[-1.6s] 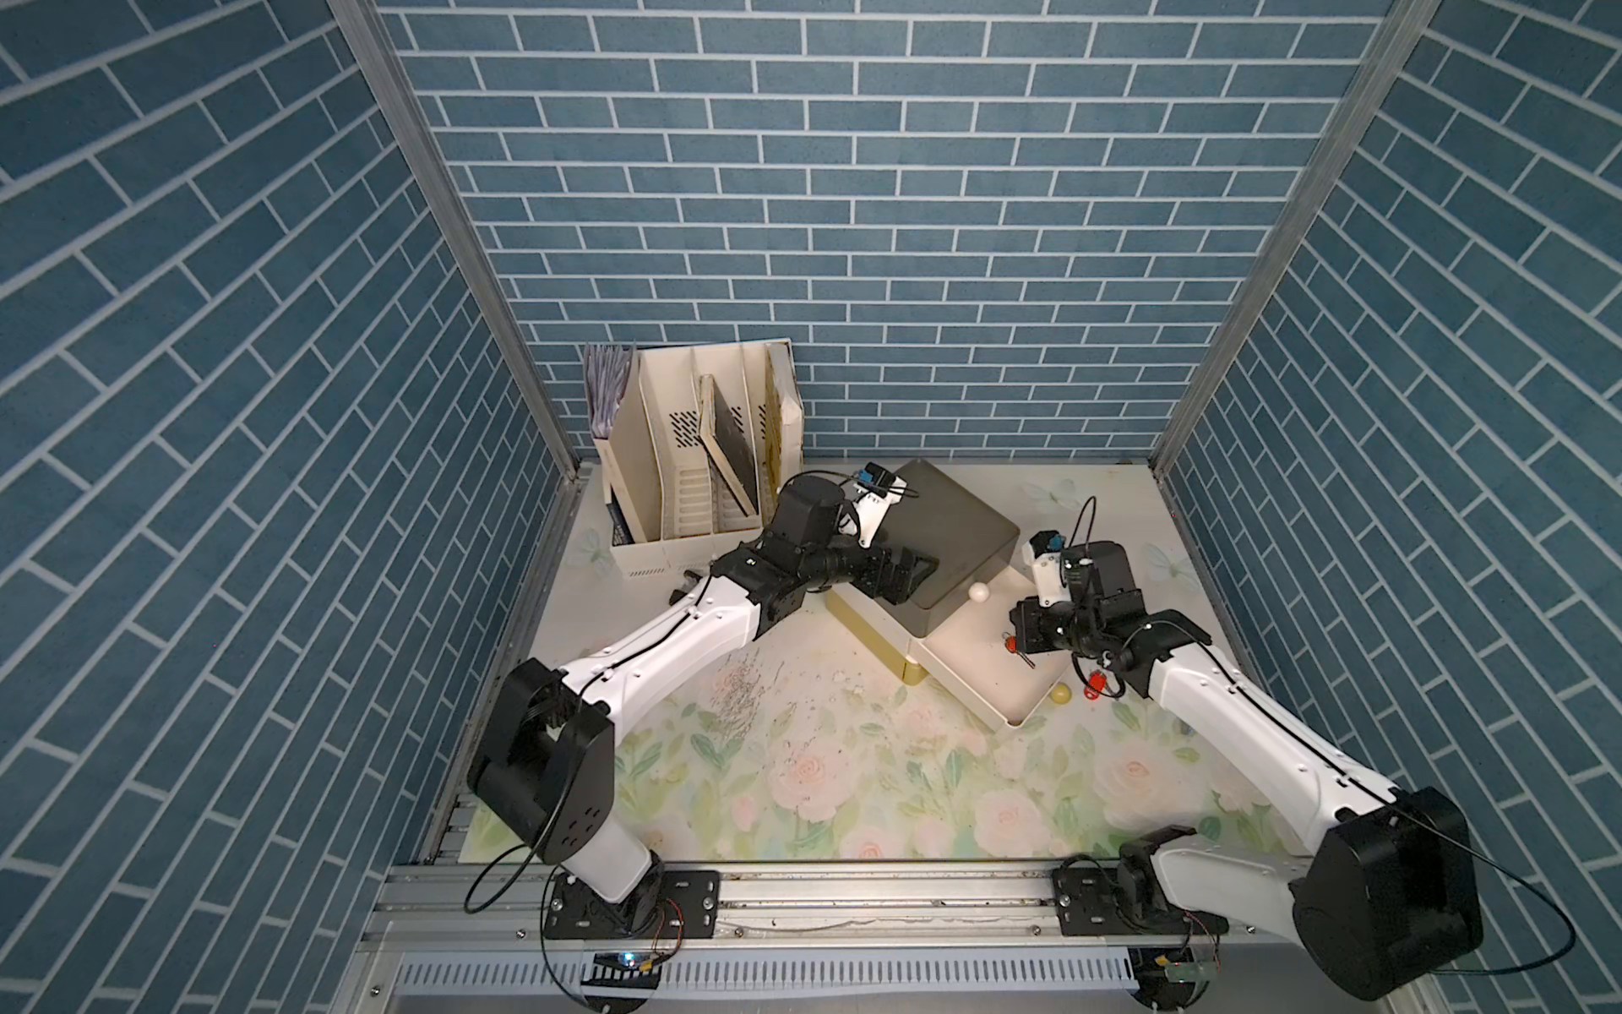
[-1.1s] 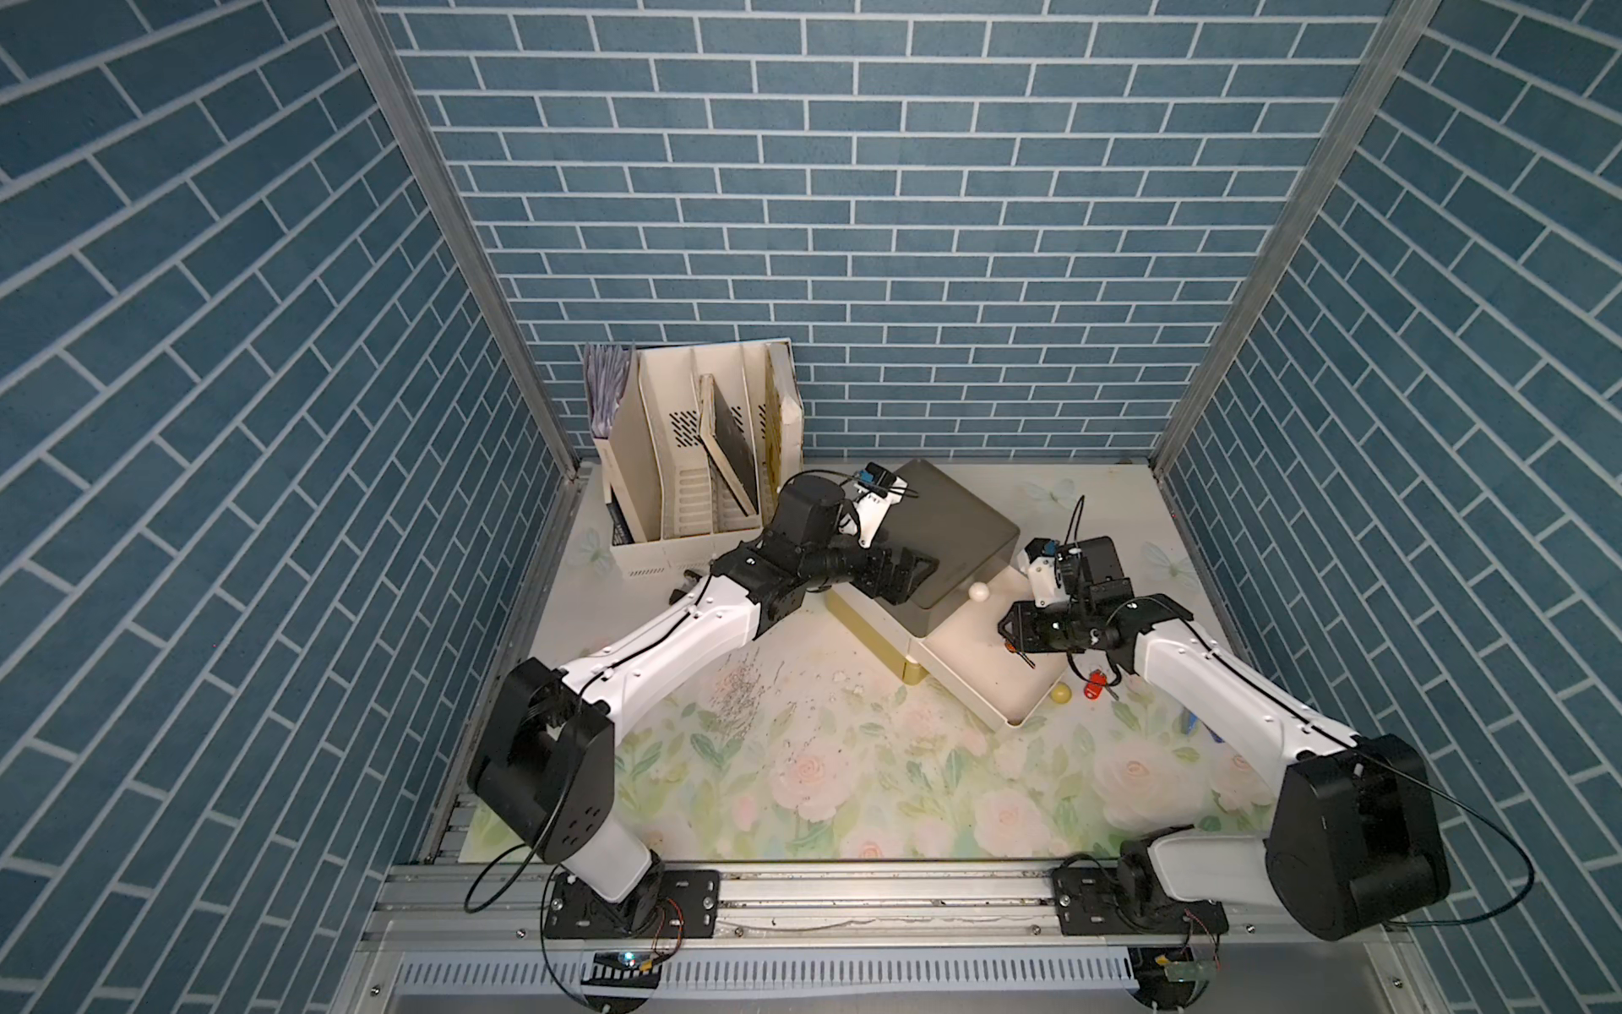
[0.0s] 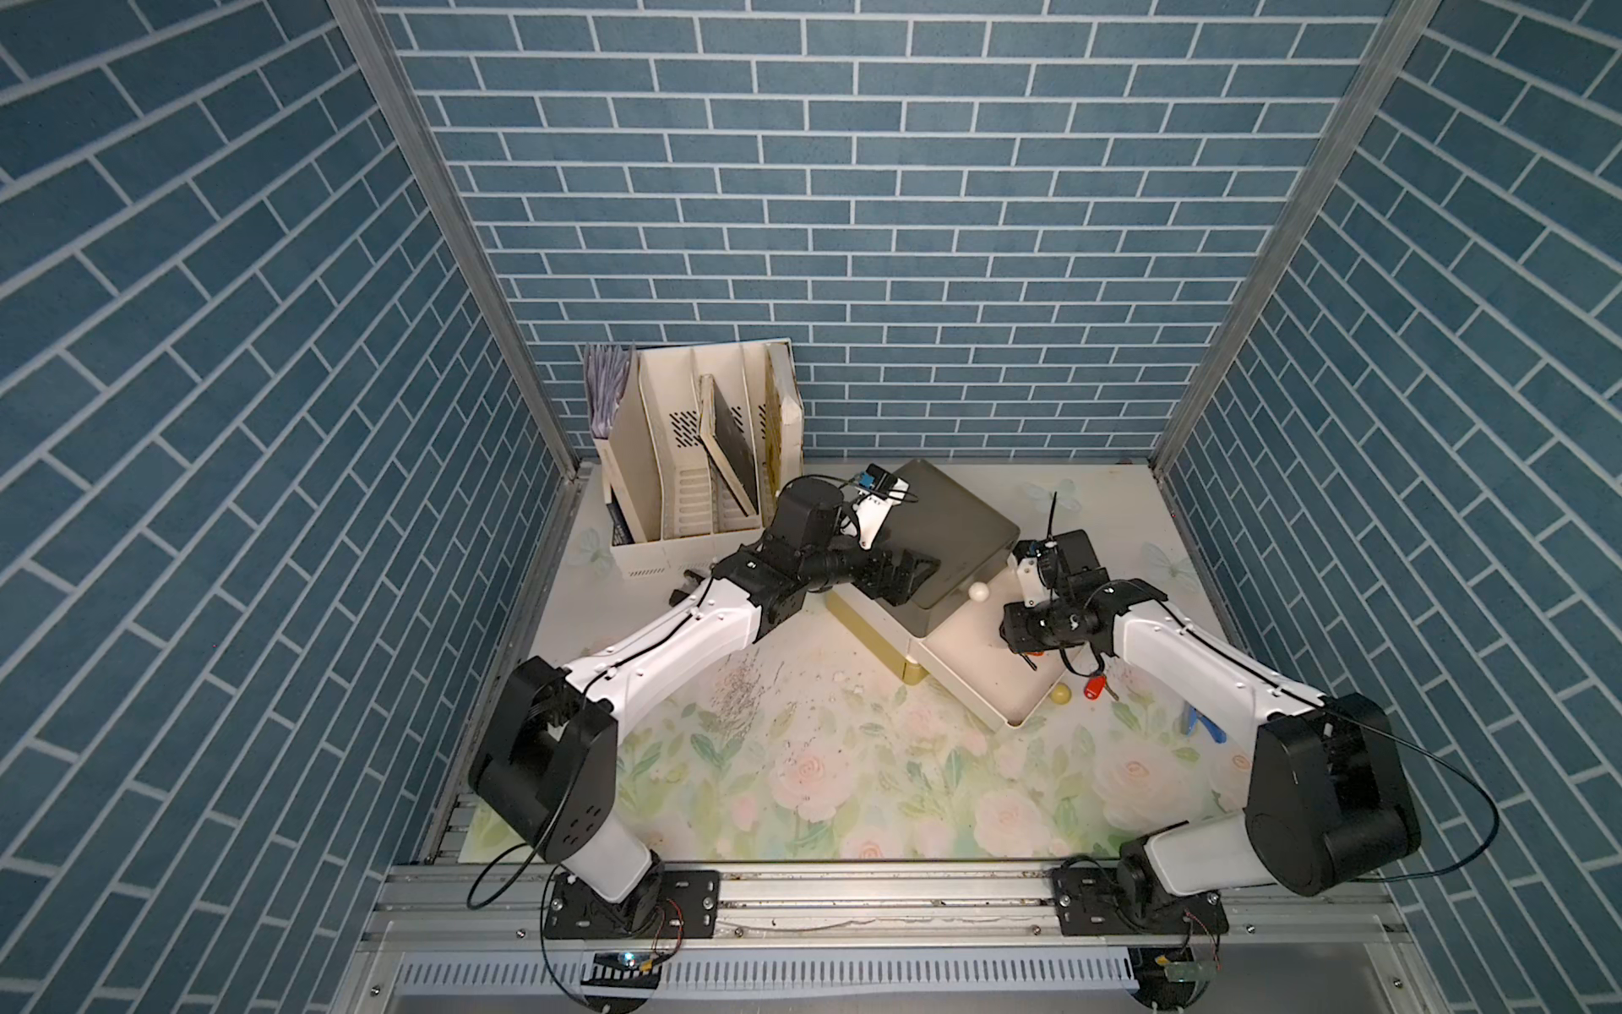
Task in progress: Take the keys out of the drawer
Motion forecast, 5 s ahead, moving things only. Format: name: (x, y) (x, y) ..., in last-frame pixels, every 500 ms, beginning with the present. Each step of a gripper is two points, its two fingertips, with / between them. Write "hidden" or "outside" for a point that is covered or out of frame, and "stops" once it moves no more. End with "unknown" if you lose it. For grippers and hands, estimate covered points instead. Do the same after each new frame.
right gripper: (1011, 649)/(1004, 636) (1013, 655)/(1006, 643) (1017, 657)/(1010, 645) (1021, 657)/(1014, 645) (1026, 657)/(1018, 646) (1014, 650)/(1037, 650) (1018, 645)/(1052, 646) (1015, 642)/(1056, 644) (995, 640)/(1047, 646) (994, 628)/(1041, 635) (1004, 643)/(1048, 648)

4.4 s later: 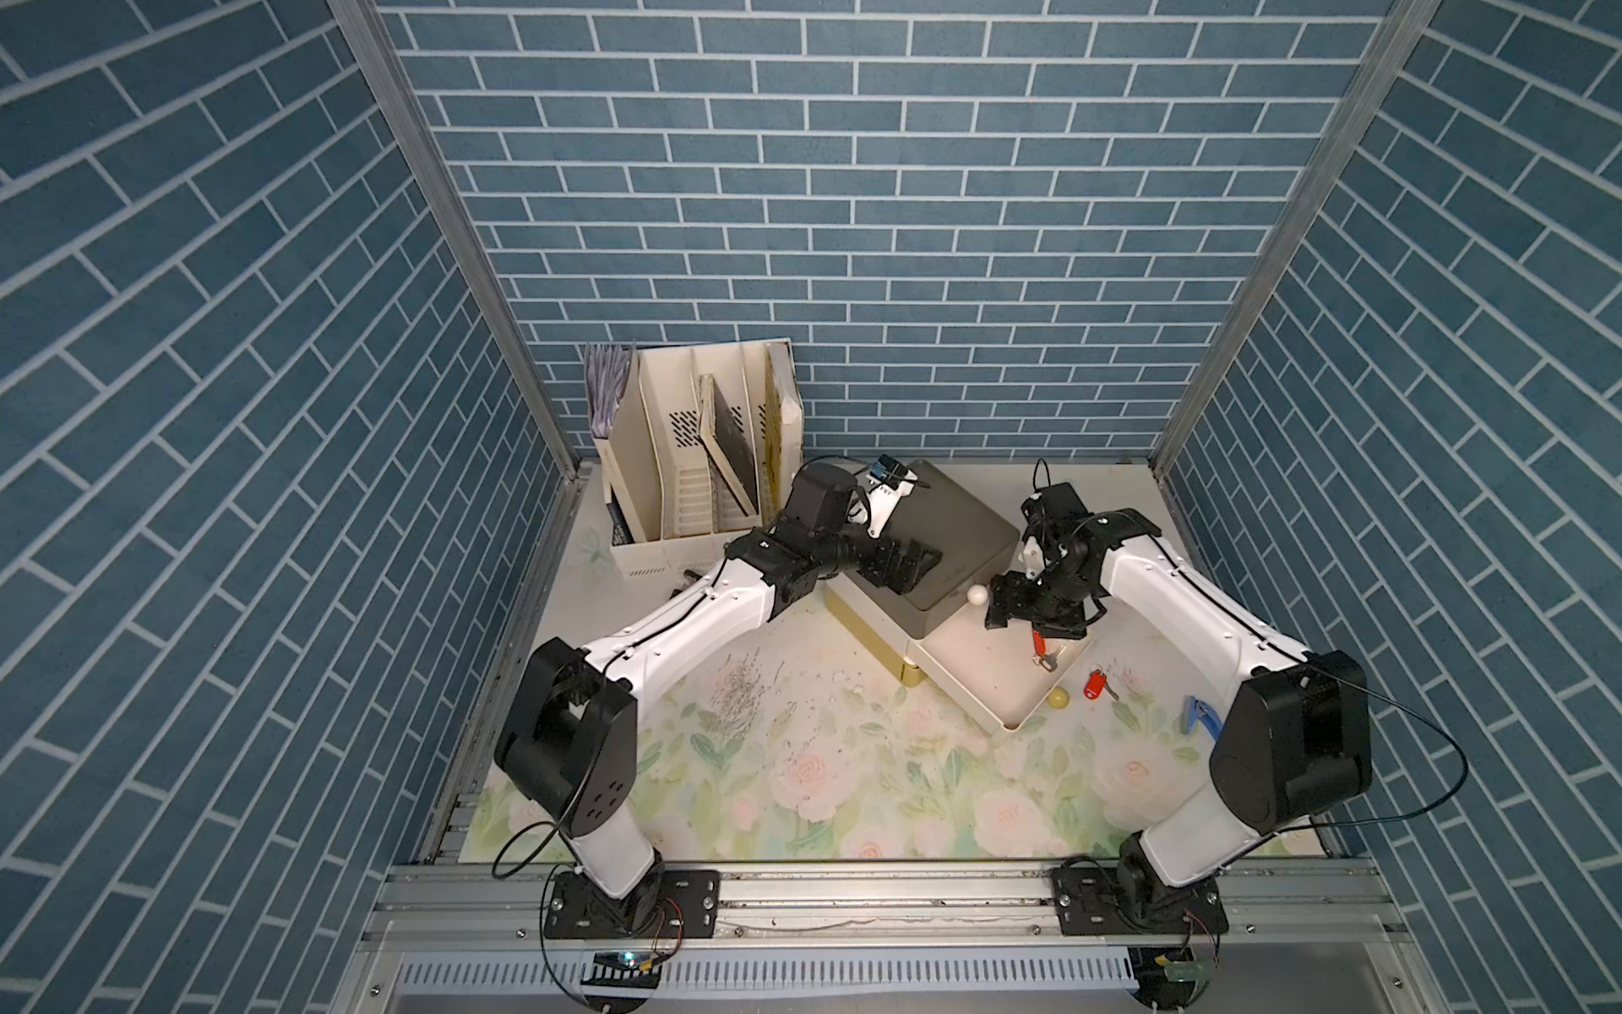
key with red tag: (1042, 651) (1040, 653) (1042, 655) (1040, 655) (1037, 651) (1037, 652) (1037, 653) (1037, 654) (1070, 637) (1125, 608) (1123, 649)
right gripper: (991, 626)/(1039, 634) (1002, 639)/(1047, 645) (1010, 654)/(1048, 656) (1010, 656)/(1043, 656) (1004, 644)/(1037, 645) (1008, 627)/(1037, 629) (1016, 638)/(1038, 639) (1023, 649)/(1039, 650) (1060, 635)/(1067, 632) (1117, 604)/(1115, 595) (1123, 646)/(1119, 636)

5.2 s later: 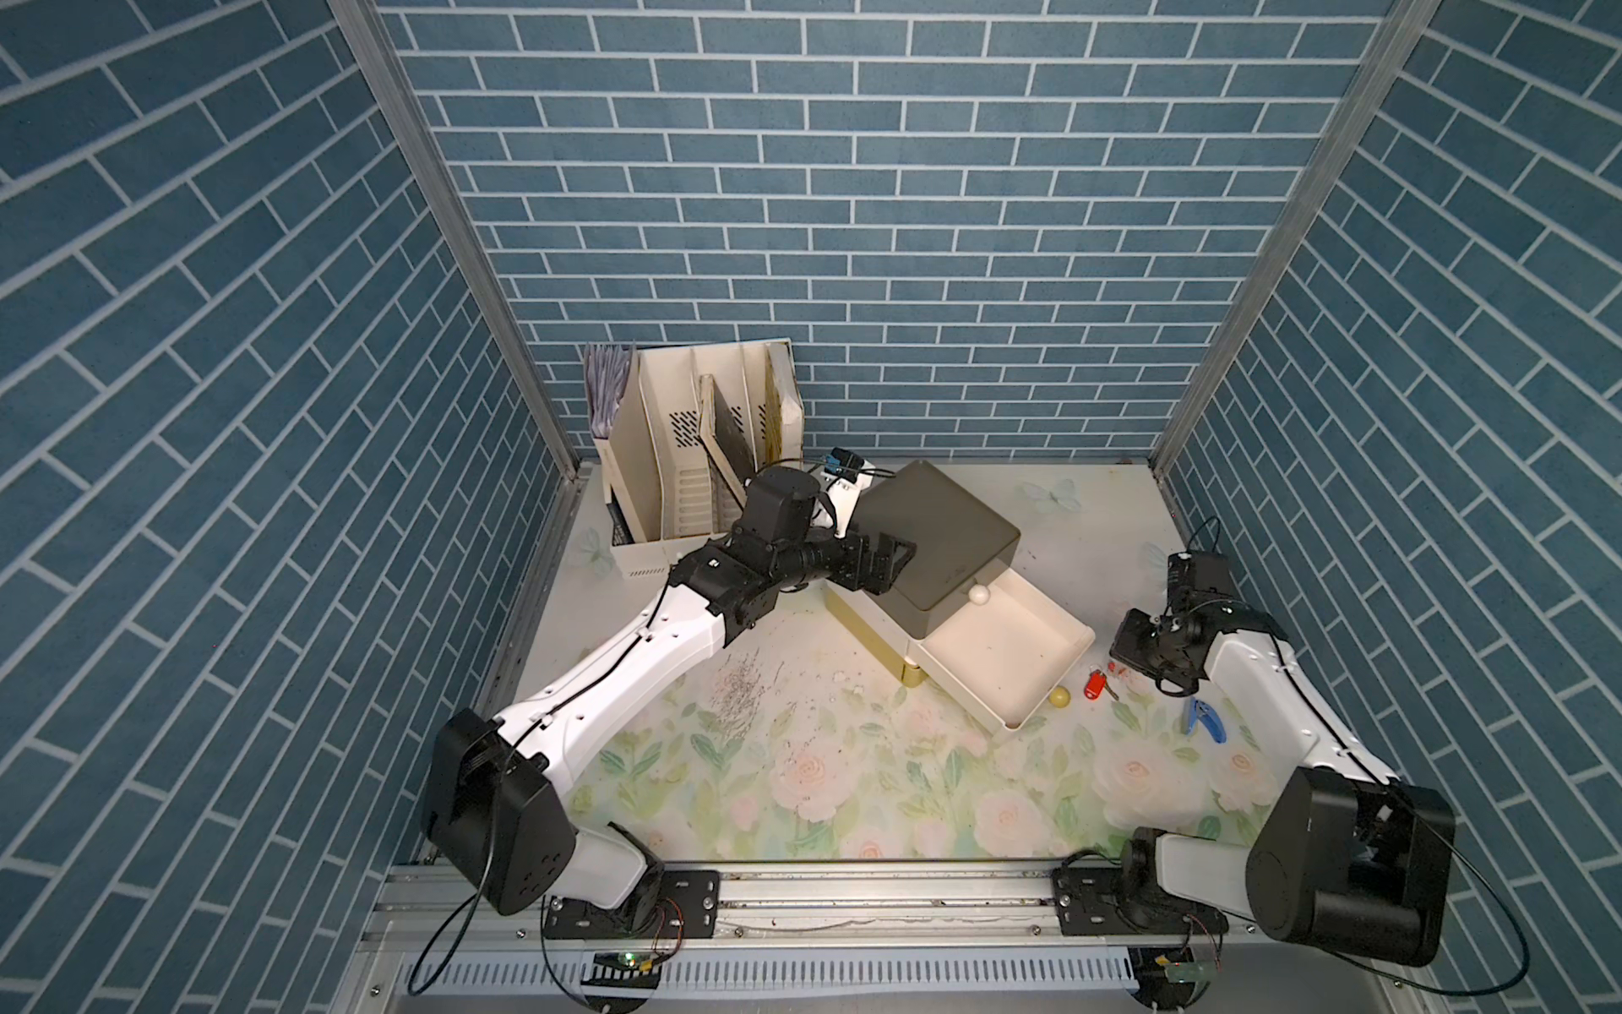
white drawer with yellow knob: (1001, 646) (1001, 646) (1001, 646) (998, 644) (972, 622) (925, 588) stops
right gripper: (1115, 662)/(1113, 651) (1105, 677)/(1102, 667) (1103, 672)/(1100, 657) (1080, 676)/(1077, 666) (1042, 651)/(1040, 642) (992, 613)/(992, 606) (986, 620)/(986, 610) (972, 643)/(978, 629) (961, 649)/(970, 636) stops

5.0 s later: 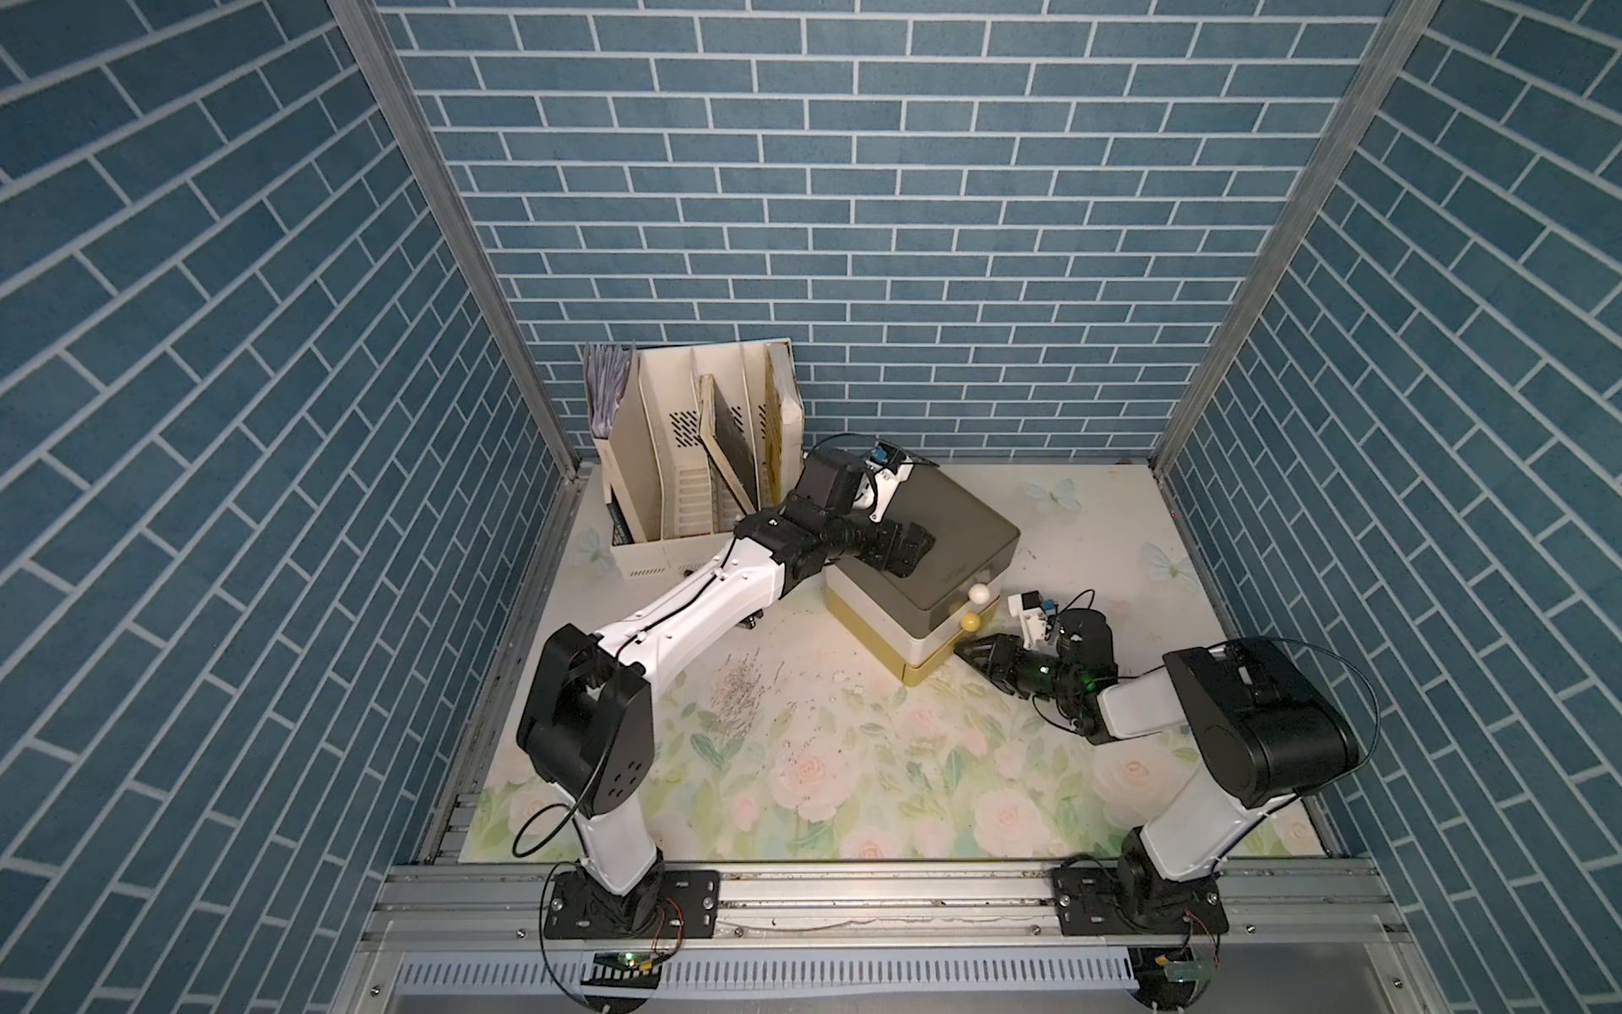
yellow drawer with grey knob: (917, 611) (917, 611) (917, 611) (917, 611) (917, 611) (922, 616) (941, 634) (964, 655) stops
right gripper: (953, 651)/(963, 644) (956, 654)/(963, 646) (973, 662)/(976, 657) (958, 654)/(968, 641) (956, 651)/(965, 641) (961, 654)/(968, 646) (980, 675)/(987, 667) (1005, 702)/(1011, 694) (1012, 694)/(1017, 686) (1007, 662)/(1006, 654) (997, 691)/(995, 679)

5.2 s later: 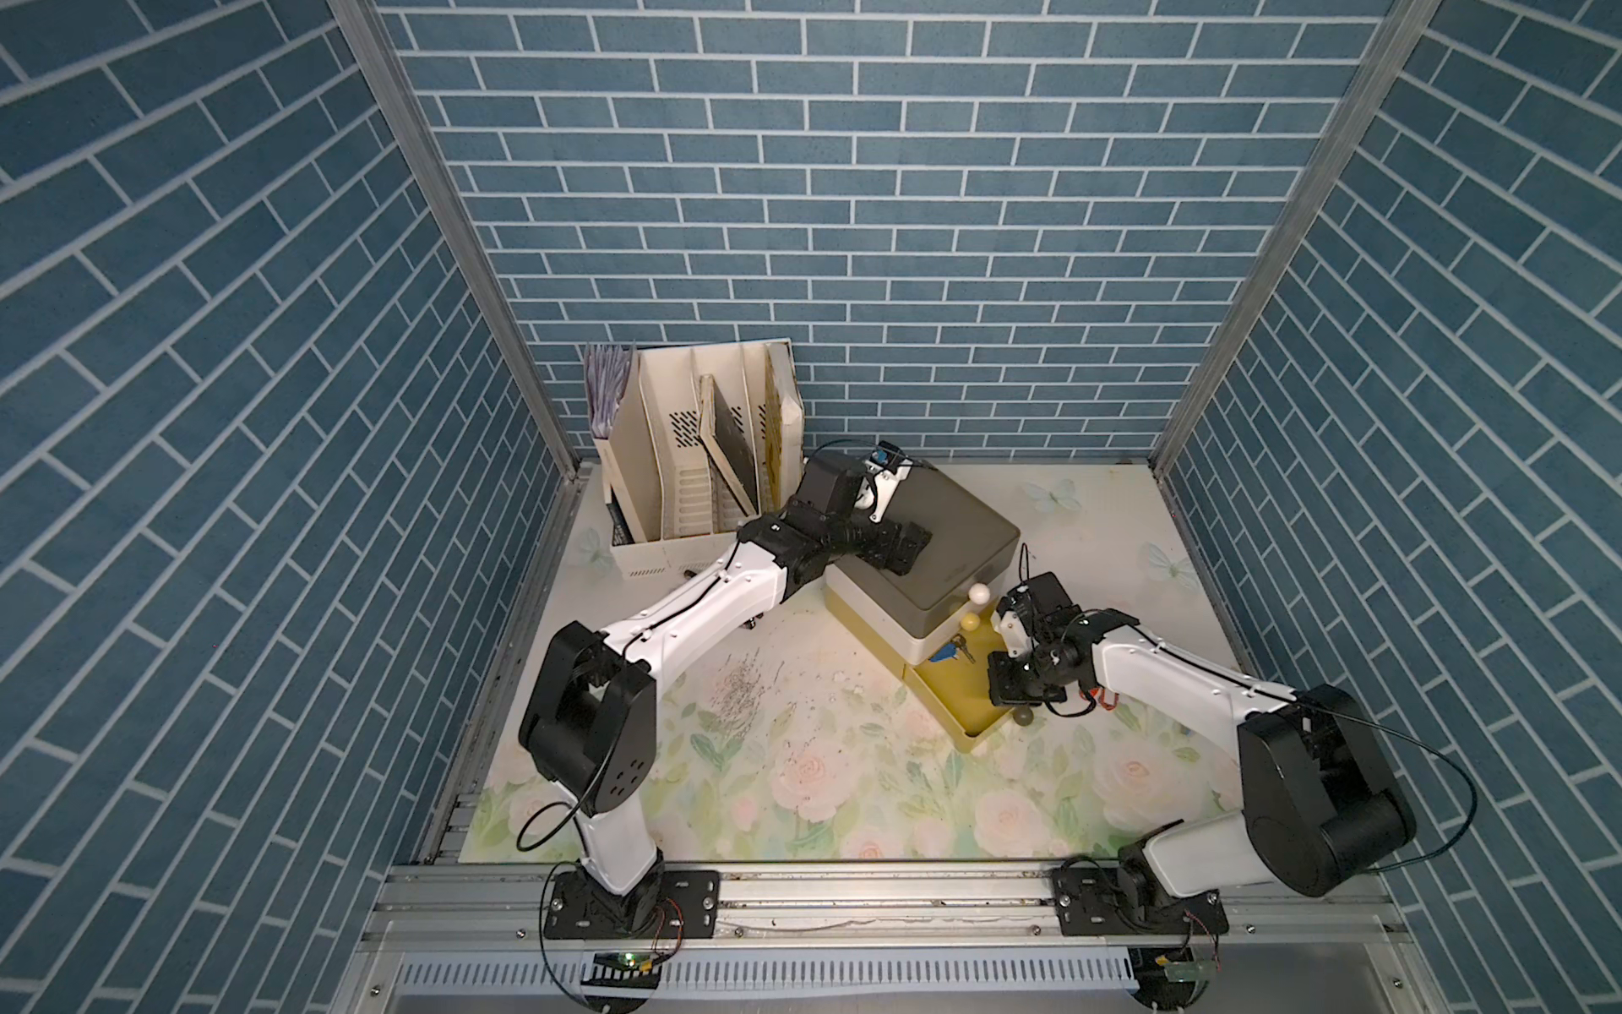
right gripper: (993, 702)/(991, 690) (983, 709)/(979, 697) (972, 716)/(968, 705) (975, 730)/(969, 719) (985, 718)/(980, 705) (969, 671)/(968, 659) (960, 672)/(960, 662) (968, 675)/(967, 665) (976, 678)/(975, 667) stops

